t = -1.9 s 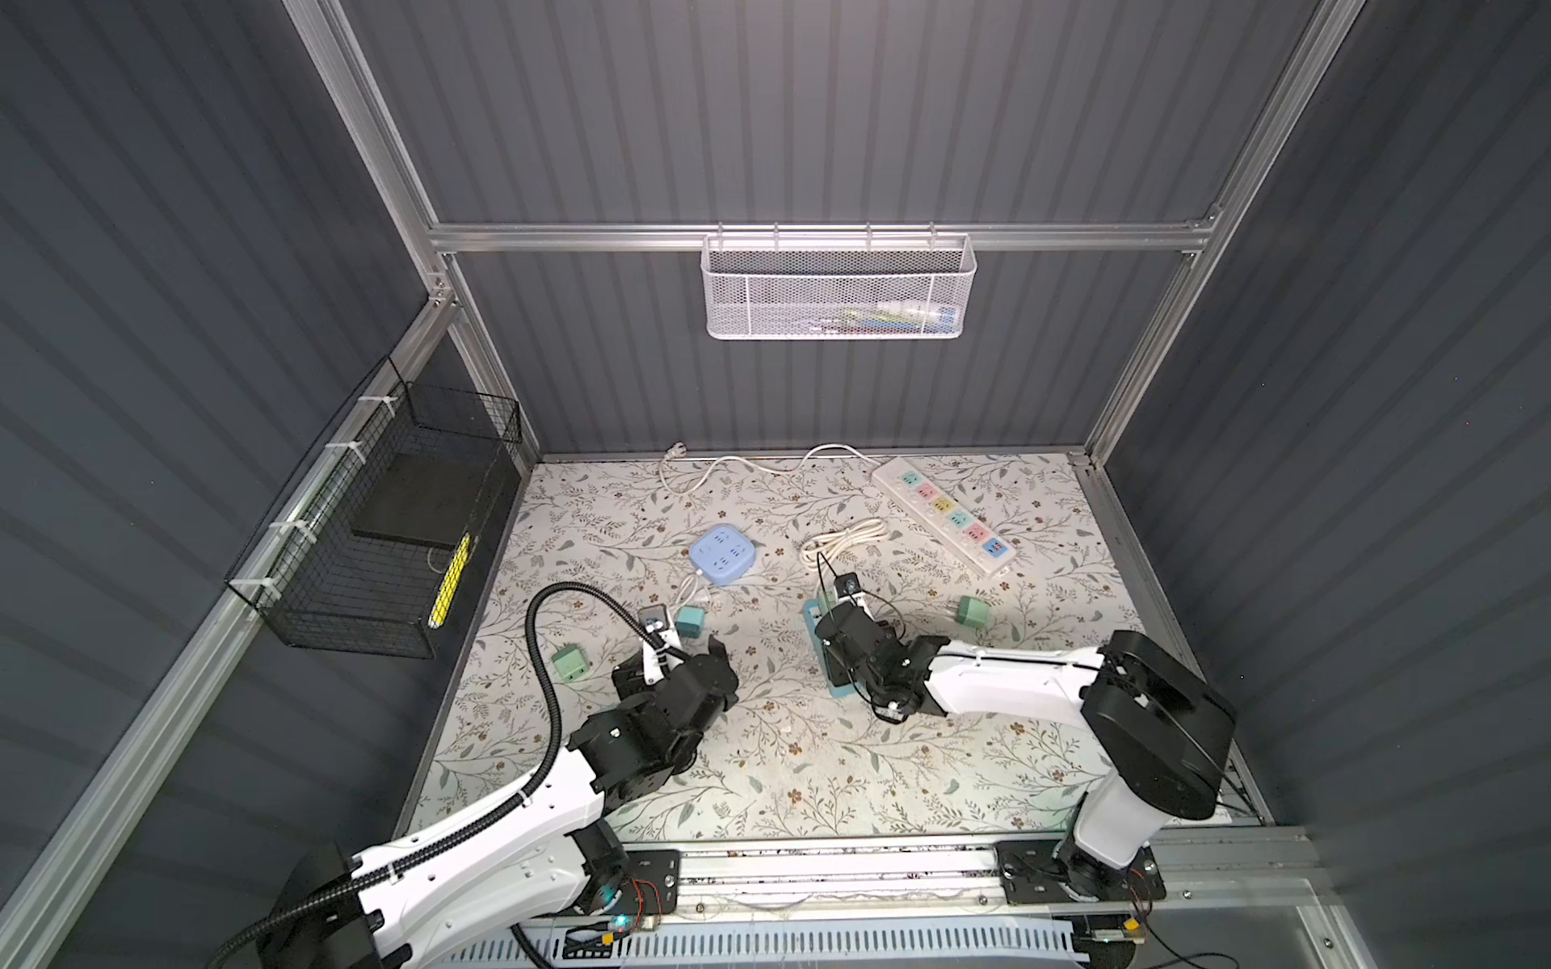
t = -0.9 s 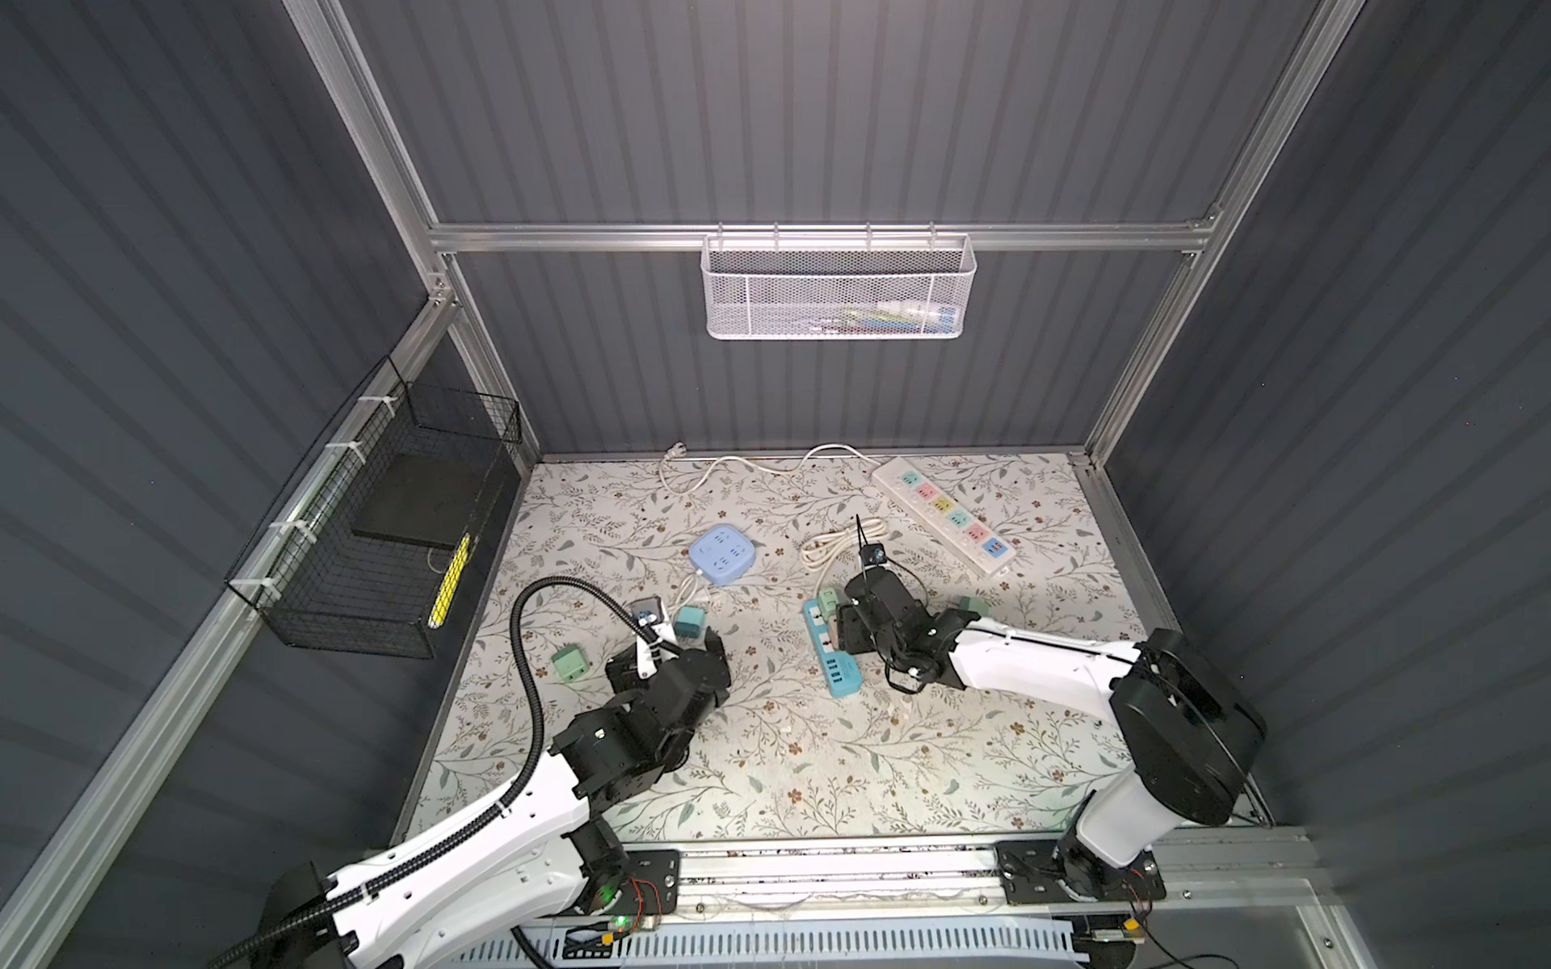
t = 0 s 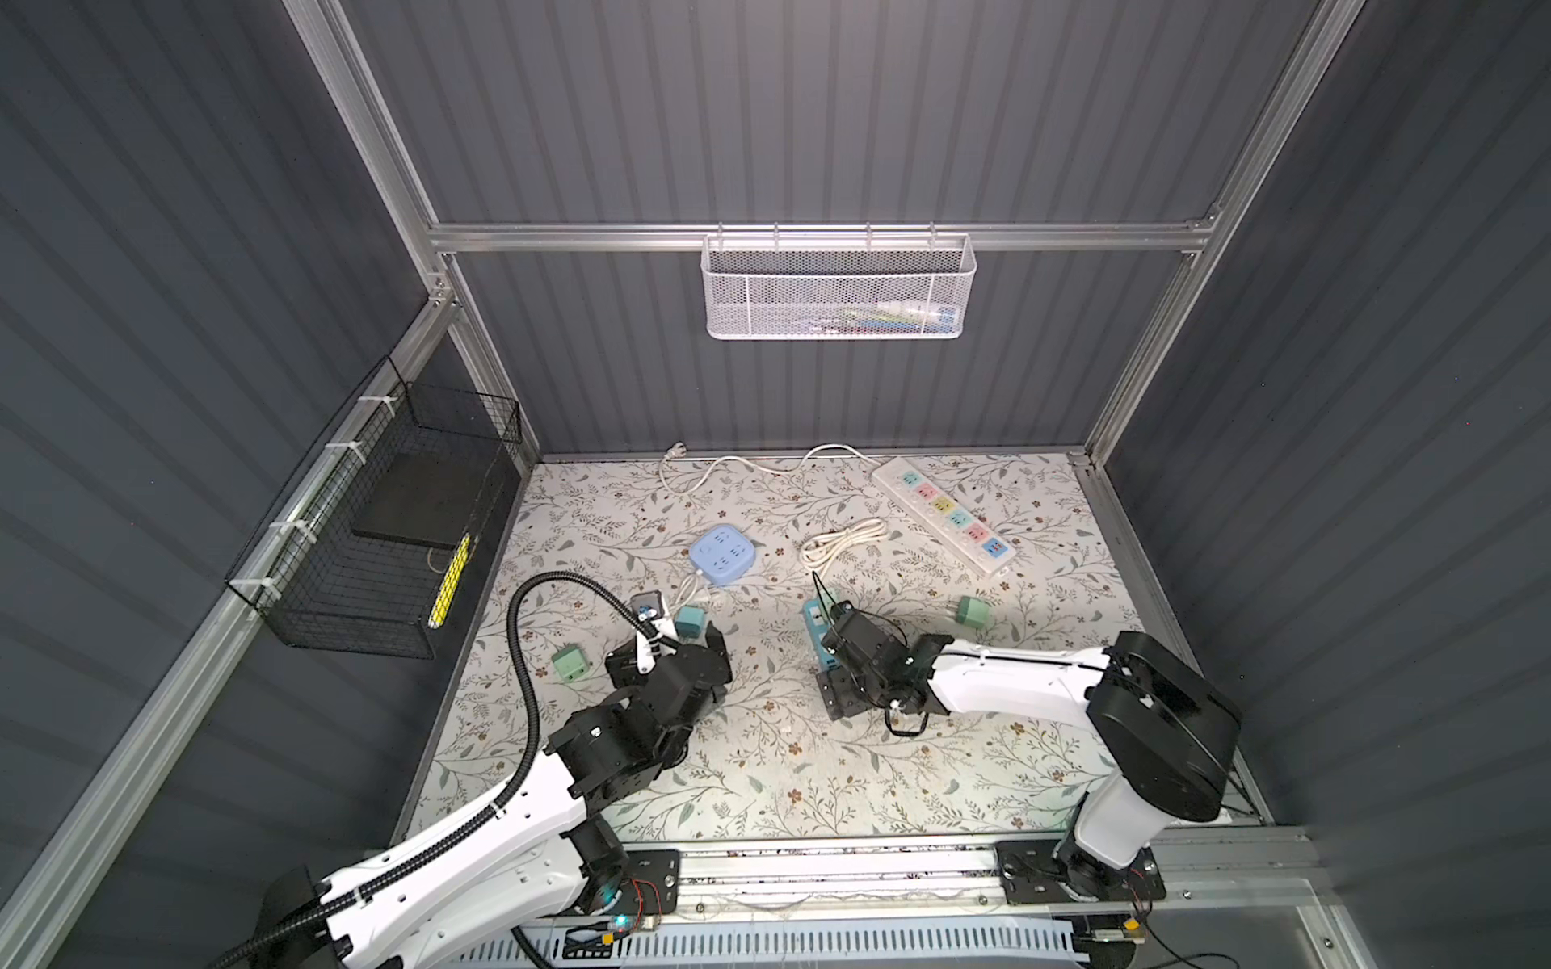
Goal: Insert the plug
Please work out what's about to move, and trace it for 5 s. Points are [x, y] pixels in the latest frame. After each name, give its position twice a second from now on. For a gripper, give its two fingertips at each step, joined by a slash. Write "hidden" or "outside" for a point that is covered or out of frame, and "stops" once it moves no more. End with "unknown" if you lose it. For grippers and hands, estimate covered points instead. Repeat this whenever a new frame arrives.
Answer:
teal power strip: [831, 647] [829, 640] [831, 579] stops
blue square socket hub: [722, 555] [722, 555] [722, 555] [722, 555] [724, 557] [729, 564] [738, 573] [753, 604] [761, 623] stops
bundled white cord: [843, 540] [843, 538] [853, 494] stops
left gripper: [628, 644]/[715, 627] [630, 640]/[717, 620] [630, 625]/[717, 606] [669, 593]/[726, 600] [701, 560]/[735, 574] [717, 534]/[745, 537] [742, 526]/[760, 543] [775, 545]/[786, 571] [763, 534]/[773, 570] [751, 565]/[759, 600] [765, 594]/[772, 628]
right gripper: [819, 681]/[834, 715] [829, 673]/[843, 707] [831, 601]/[846, 630] [840, 577]/[852, 609] [859, 577]/[868, 612] [881, 601]/[888, 643] [887, 617]/[894, 658] [895, 625]/[904, 668] [894, 637]/[904, 683] [886, 651]/[896, 698] [885, 658]/[894, 704]

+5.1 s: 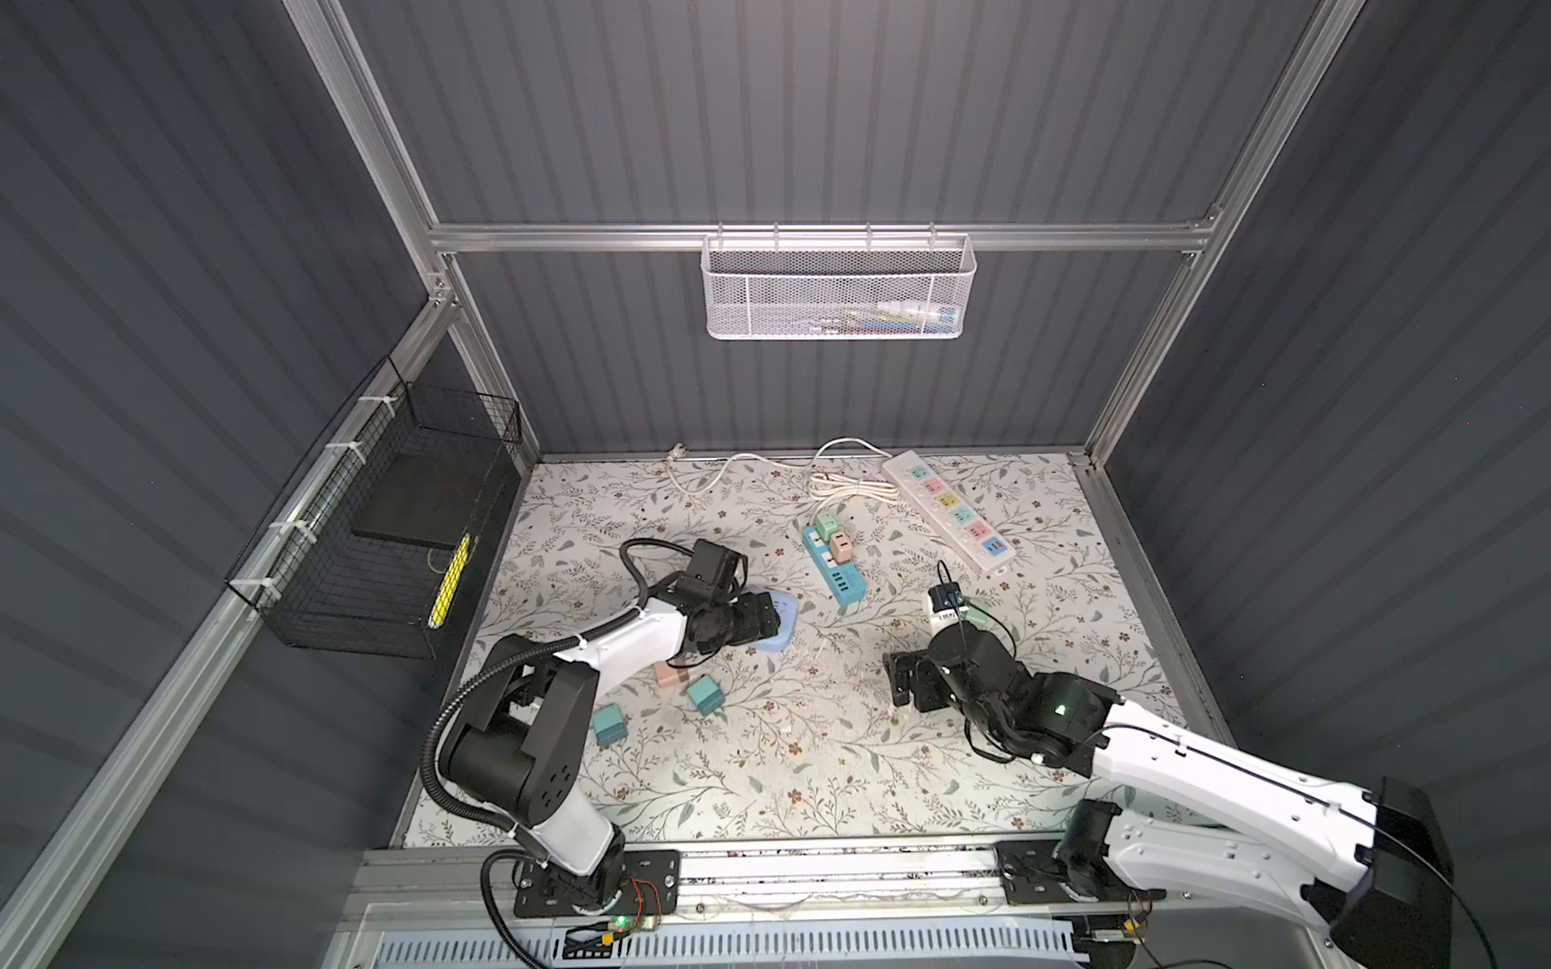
teal cube plug: [705, 693] [705, 693] [705, 693] hidden hidden hidden hidden hidden hidden hidden [851, 656]
left gripper: [768, 598]/[775, 632] [795, 610]/[800, 644] [725, 630]/[742, 664] [695, 695]/[734, 690] [688, 707]/[725, 703] [691, 707]/[720, 705] [700, 703]/[732, 700] [763, 710]/[790, 717] [762, 712]/[788, 719] [785, 692]/[808, 703] [825, 658]/[842, 677]

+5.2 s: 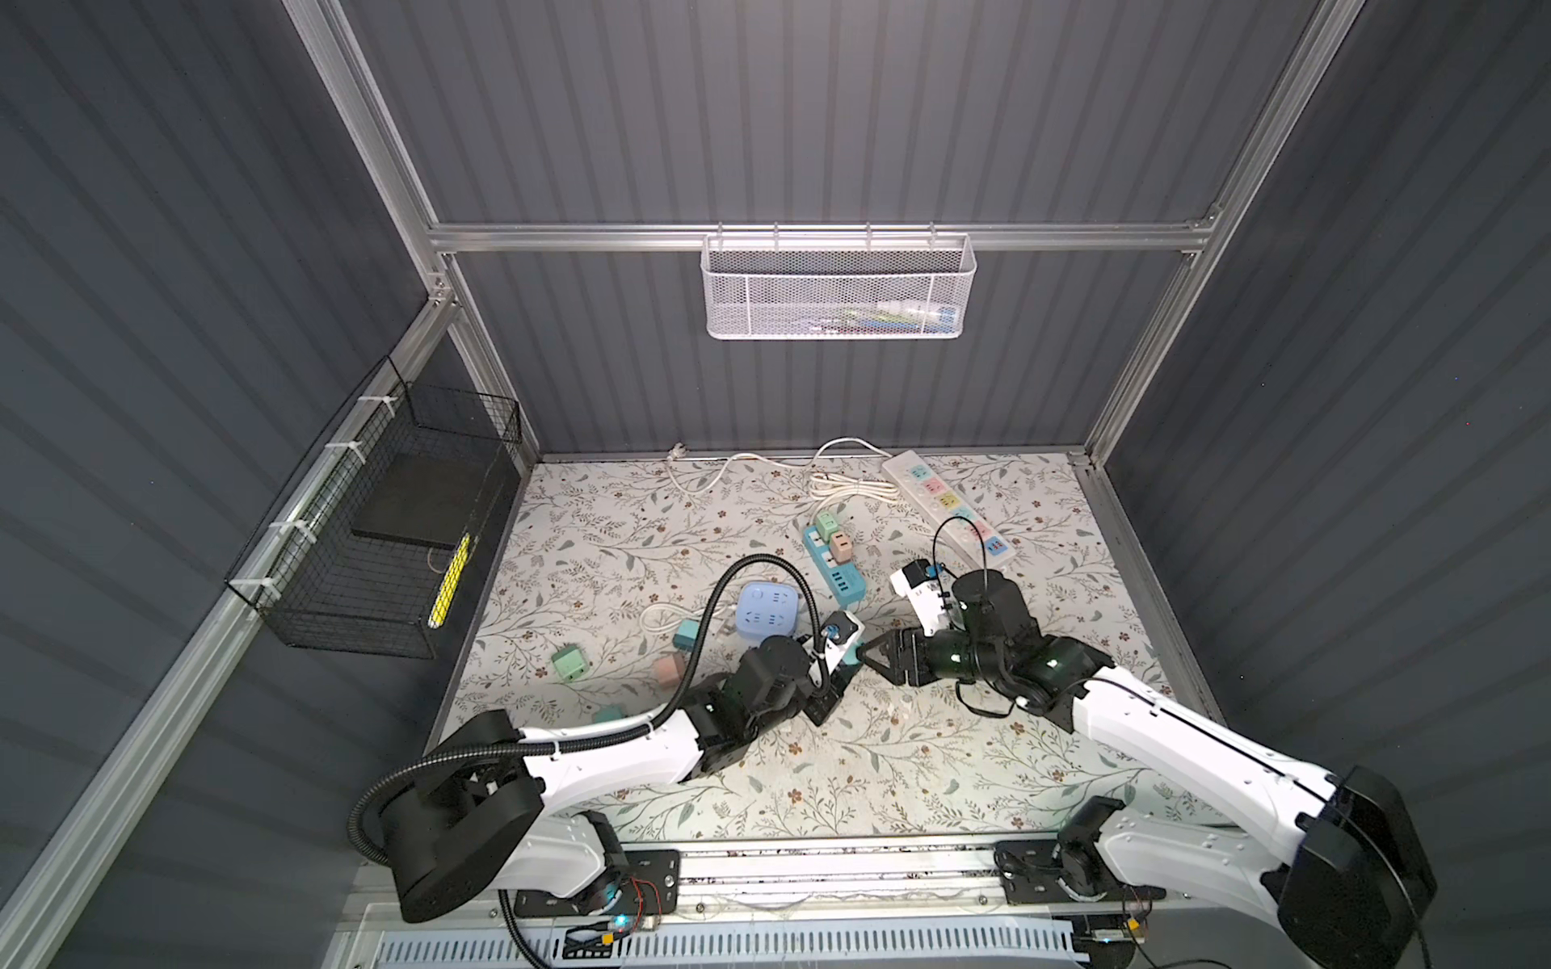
teal cube plug: [851, 656] [856, 652] [865, 635] [880, 610] [882, 612] [854, 611] [819, 608] hidden hidden hidden hidden
teal cube plug: [691, 635] [691, 635] hidden hidden [692, 636] [699, 653] [707, 673] stops
pink cube plug: [671, 669] [671, 669] hidden hidden [671, 669] [672, 682] [675, 701] stops
left gripper: [841, 644]/[856, 666] [846, 641]/[860, 664] [802, 616]/[819, 643] [737, 581]/[756, 613] [718, 563]/[735, 591] [718, 593]/[734, 620] [721, 604]/[736, 637] [713, 600]/[729, 637] [697, 602]/[717, 640] stops
right gripper: [860, 647]/[887, 681] [852, 641]/[867, 666] [861, 625]/[875, 649] [877, 598]/[889, 627] [880, 600]/[892, 629] [850, 600]/[863, 628] [796, 594]/[807, 620] [772, 589]/[782, 616] [766, 591]/[776, 617] [759, 592]/[769, 618] [751, 594]/[763, 618]

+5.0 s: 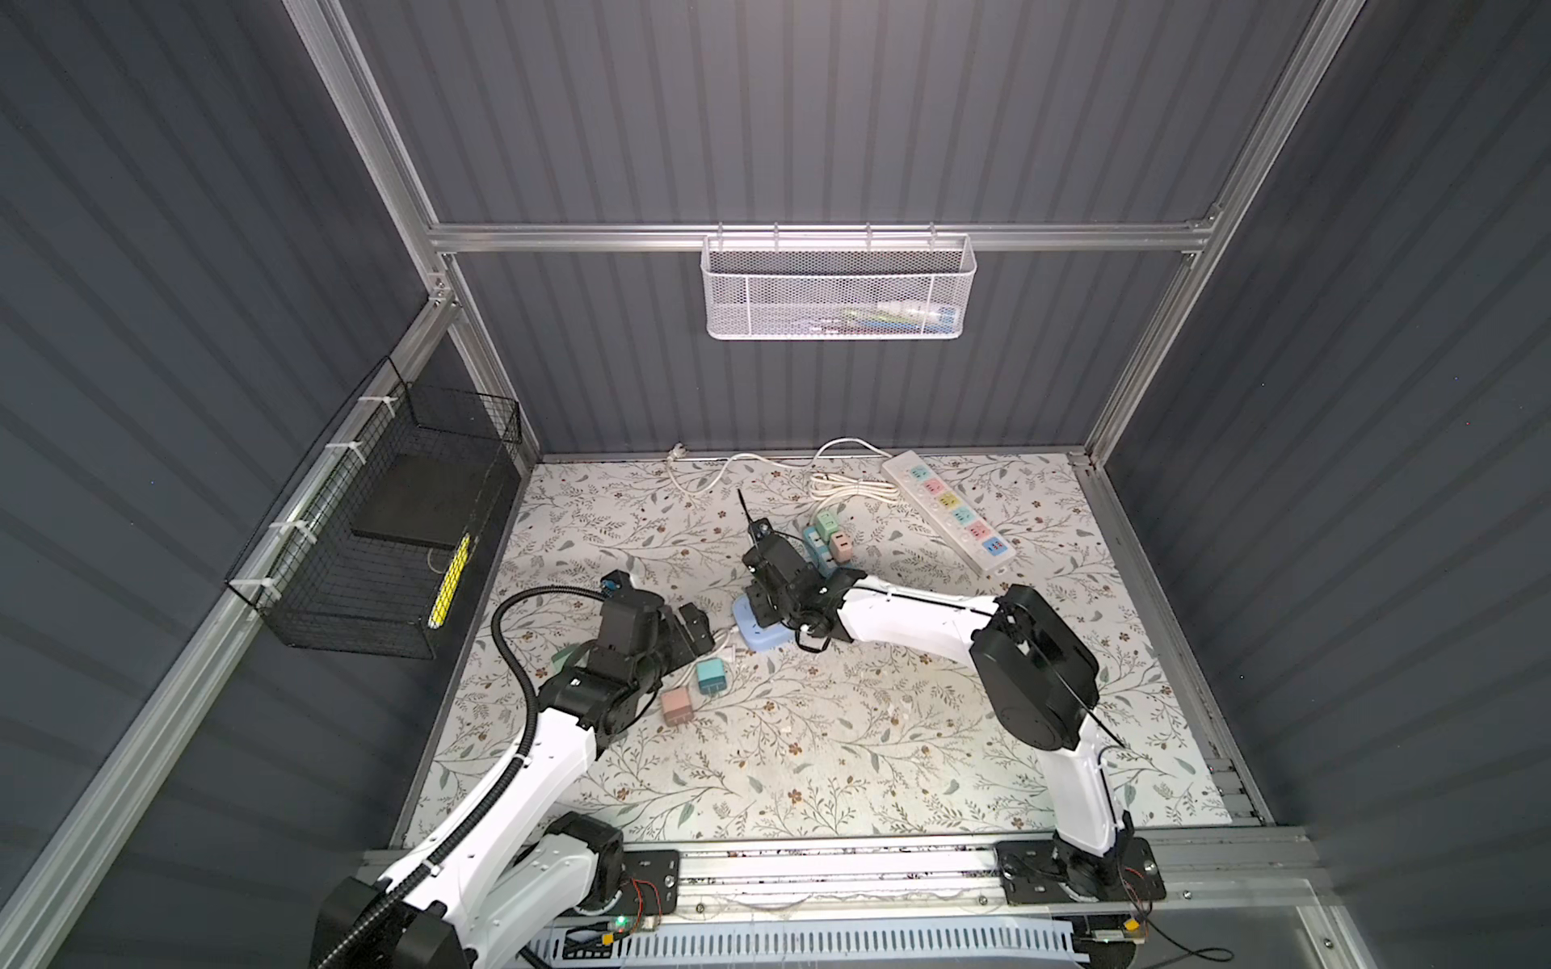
left gripper: [688, 606]/[713, 644] [687, 603]/[711, 644] [681, 599]/[705, 640] [674, 594]/[699, 635] [677, 597]/[702, 639] [681, 601]/[705, 642] [693, 671]/[725, 683] [700, 681]/[739, 681] [705, 685]/[737, 687] stops
right gripper: [751, 594]/[763, 618] [749, 596]/[761, 620] [749, 598]/[763, 624] [754, 590]/[770, 623] [764, 565]/[779, 599] [773, 574]/[788, 608] [829, 625]/[838, 666] [858, 644]/[865, 688] stops

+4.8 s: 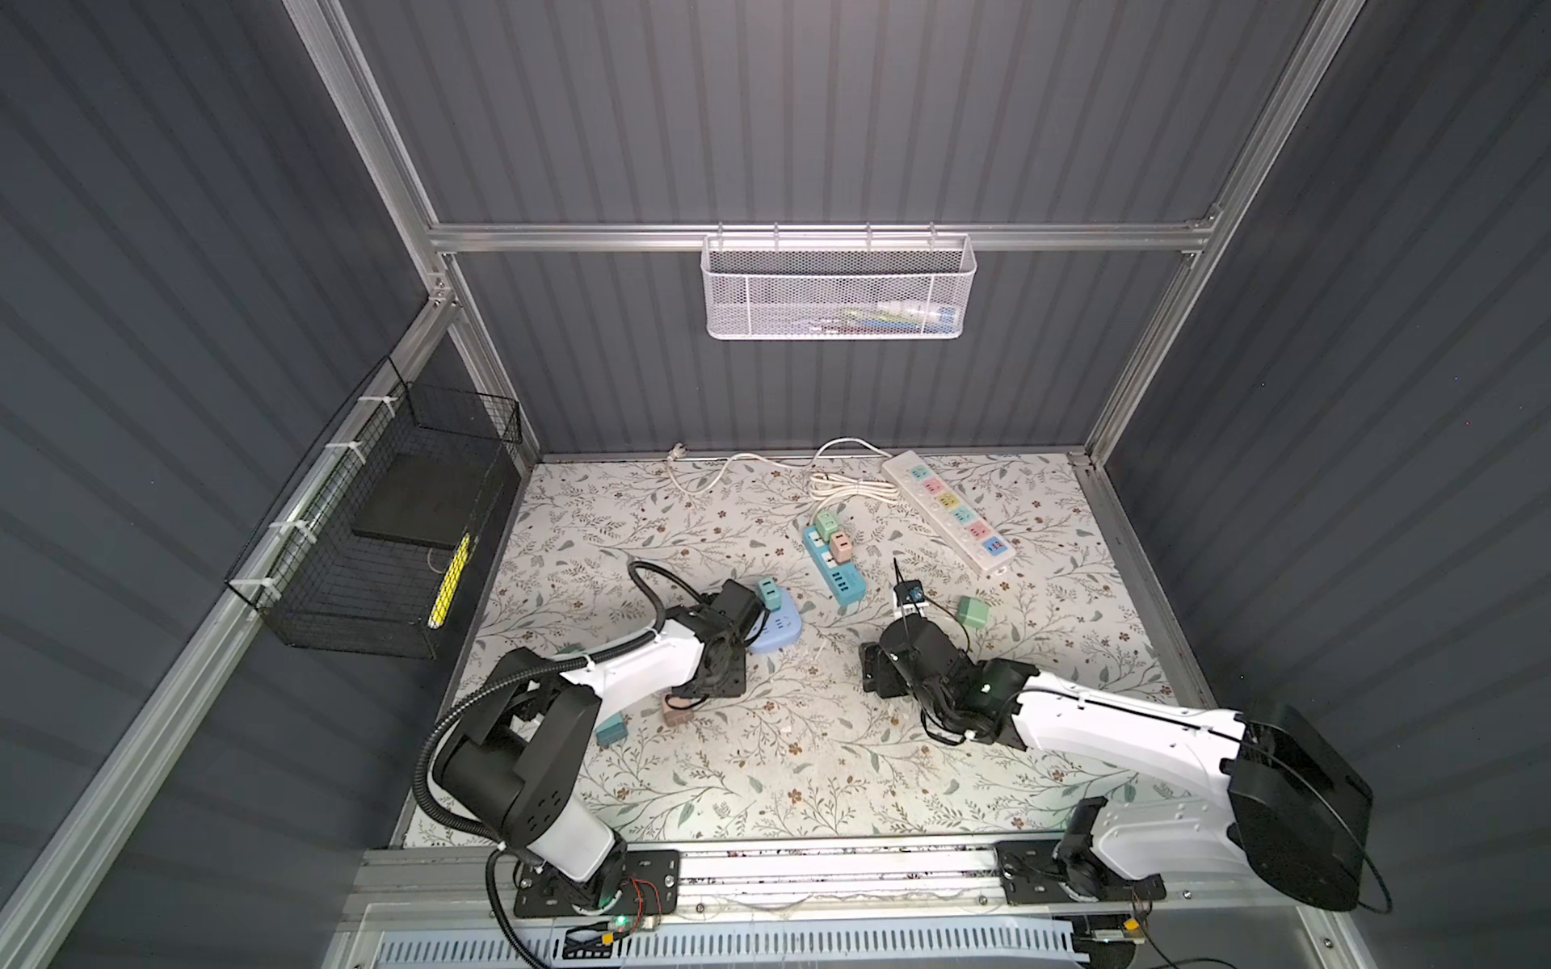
teal cube plug: hidden hidden hidden hidden hidden hidden [822, 698] [828, 689] [834, 683] [831, 659] [788, 620]
left gripper: [715, 690]/[744, 693] [710, 690]/[739, 693] [768, 712]/[795, 720] [802, 758]/[826, 770] [803, 758]/[827, 770] [804, 754]/[828, 766] [809, 690]/[829, 710] [816, 680]/[836, 701] [819, 673]/[838, 698] [763, 644]/[821, 673] [635, 666]/[708, 649]
right gripper: [863, 649]/[868, 693] [868, 649]/[875, 693] [897, 657]/[904, 703] [923, 661]/[928, 707] [923, 661]/[928, 707] [921, 661]/[926, 707] [897, 656]/[911, 700] [853, 653]/[868, 691] [834, 669]/[846, 695] [819, 649]/[841, 676] [783, 610]/[797, 640]

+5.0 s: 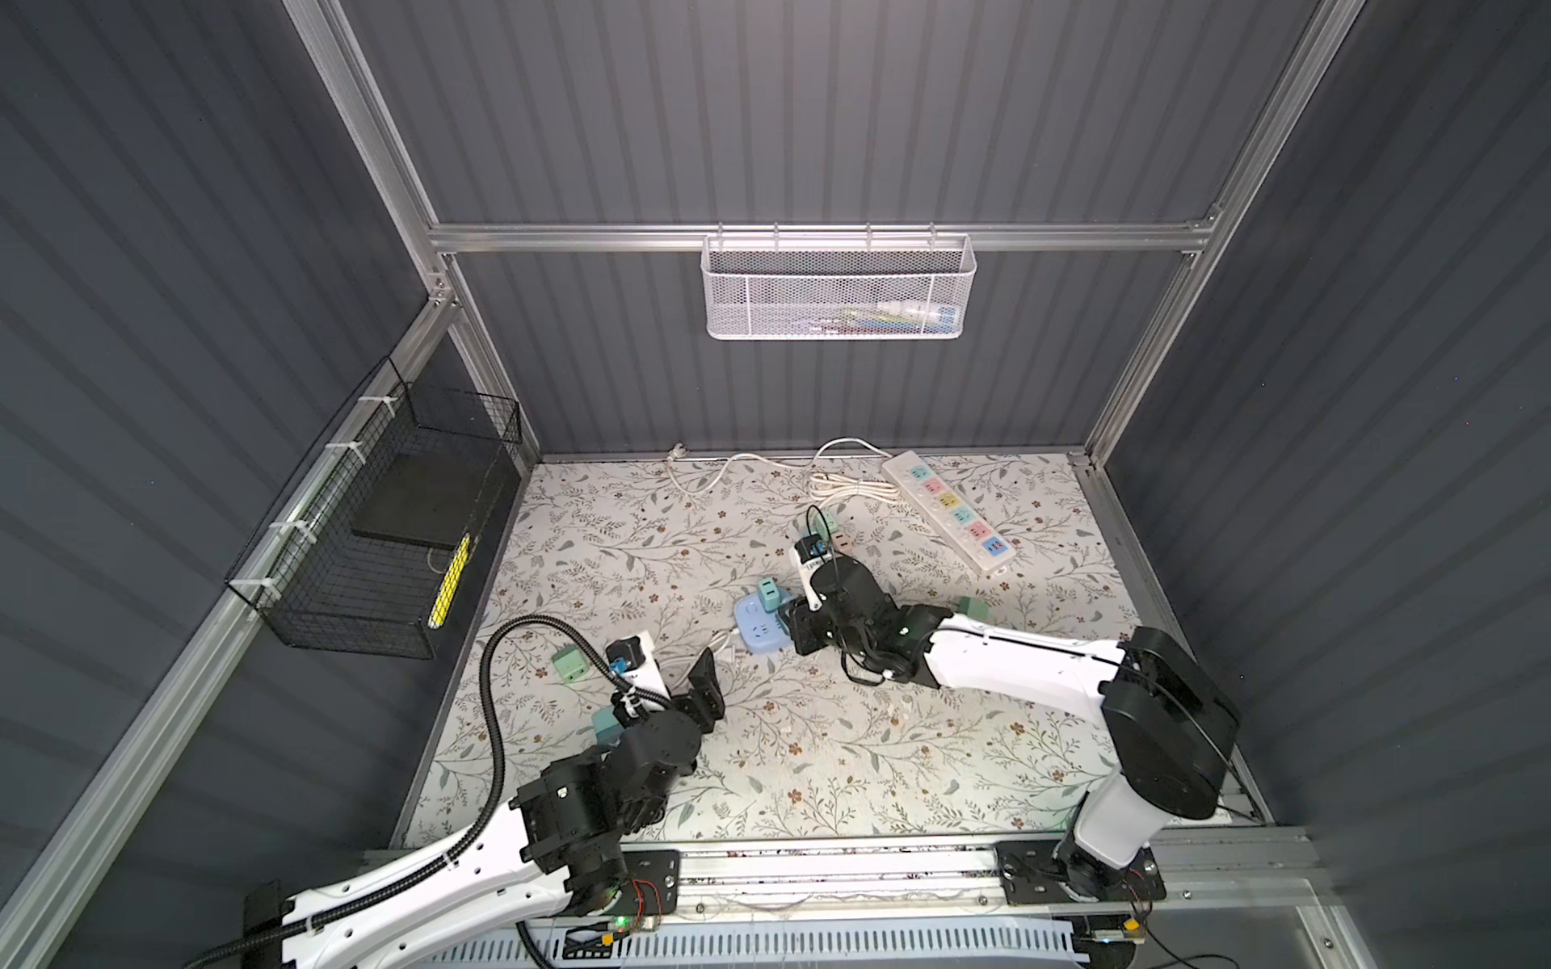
left gripper: [635, 666]/[708, 649] [632, 673]/[713, 656] [632, 672]/[714, 653] [631, 669]/[713, 650] [625, 671]/[708, 654] [618, 671]/[703, 654] stops
right gripper: [783, 610]/[797, 640] [756, 618]/[768, 647] [749, 619]/[761, 649] [743, 618]/[755, 647] [734, 618]/[746, 647] [737, 620]/[749, 649] [746, 625]/[759, 654] stops

